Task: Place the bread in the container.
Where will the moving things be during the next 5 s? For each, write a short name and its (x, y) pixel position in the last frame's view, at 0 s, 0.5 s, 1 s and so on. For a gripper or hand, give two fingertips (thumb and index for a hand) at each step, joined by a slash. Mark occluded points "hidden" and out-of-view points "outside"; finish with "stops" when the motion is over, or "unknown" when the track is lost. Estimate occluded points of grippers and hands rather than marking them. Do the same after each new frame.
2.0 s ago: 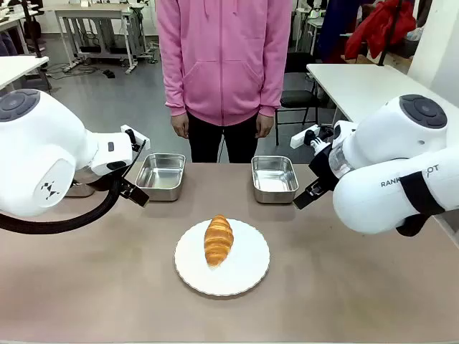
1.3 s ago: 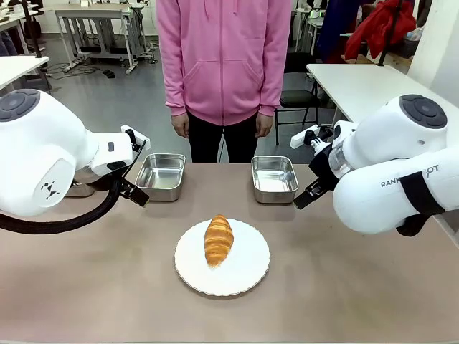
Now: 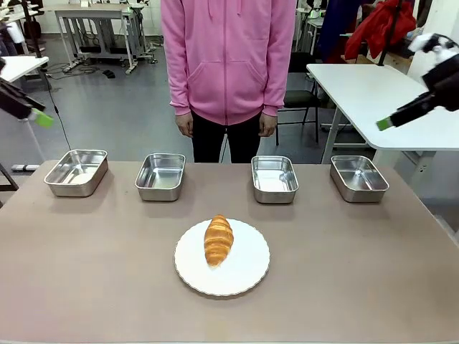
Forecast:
robot's left gripper: (45, 125)/(41, 112) (24, 126)/(18, 113) (19, 123)/(14, 109) outside outside stops
robot's right gripper: (402, 117)/(382, 128) (413, 122)/(396, 134) (416, 117)/(398, 130) (434, 102)/(416, 113) (437, 98)/(420, 107) stops

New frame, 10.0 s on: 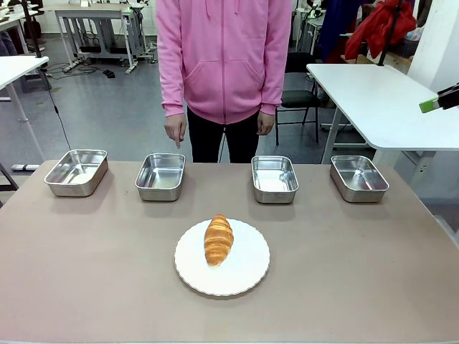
hand on the left: (181, 140)/(179, 148) (174, 141)/(166, 147) (175, 143)/(169, 153) (176, 143)/(169, 153) (176, 142)/(170, 153) (176, 140)/(169, 153) (174, 140)/(168, 152) (173, 140)/(167, 152) stops
hand on the right: (259, 130)/(258, 134) (263, 130)/(262, 134) (284, 131)/(282, 135) (298, 130)/(295, 134) (298, 133)/(295, 137) (281, 131)/(279, 135) (271, 130)/(269, 134) (261, 128)/(260, 132) (257, 128)/(256, 132) stops
robot's left gripper: outside outside outside outside outside (31, 90)/(18, 80) (143, 127)/(115, 121) (217, 172)/(183, 168) (217, 172)/(183, 168) (224, 221)/(192, 210) (230, 234)/(197, 225)

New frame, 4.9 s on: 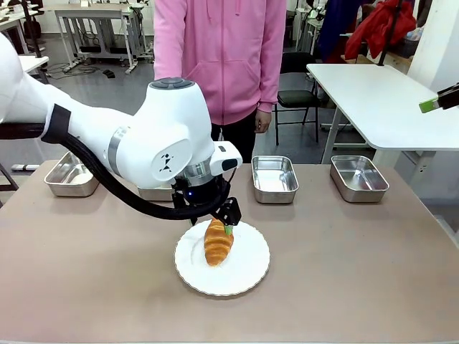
golden croissant: (219, 240) (219, 240) (219, 240) (219, 240) (218, 241) (218, 242) (200, 221) (178, 195) (156, 168) (154, 167) (157, 170)
robot's left gripper: (229, 234)/(197, 224) (234, 241)/(200, 232) (237, 245)/(204, 238) (236, 249)/(205, 242) (230, 249)/(211, 245) (230, 248)/(215, 245) (225, 233)/(210, 230) (193, 181)/(179, 178) (165, 167)/(152, 165) (164, 175)/(152, 173) (170, 169)/(152, 165)

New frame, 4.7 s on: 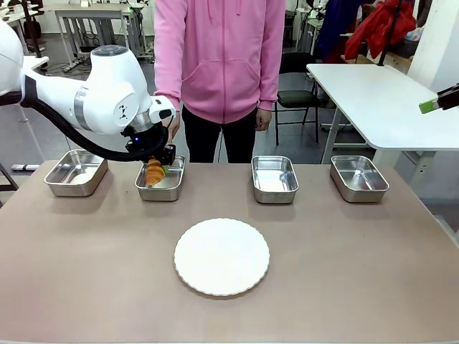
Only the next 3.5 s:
golden croissant: (155, 168) (158, 171) (161, 174) stops
hand on the left: (172, 138)/(169, 148) (172, 138)/(168, 149) (173, 137)/(168, 149) (173, 137)/(168, 149) (172, 136)/(167, 148) (176, 132)/(173, 140) (184, 127)/(184, 130) (186, 127)/(186, 130)
robot's left gripper: (166, 173)/(154, 170) (171, 168)/(153, 165) (176, 167)/(150, 163) (178, 167)/(152, 162) (179, 166)/(153, 161) (180, 147)/(150, 141) (156, 181)/(121, 172) (150, 194)/(112, 185)

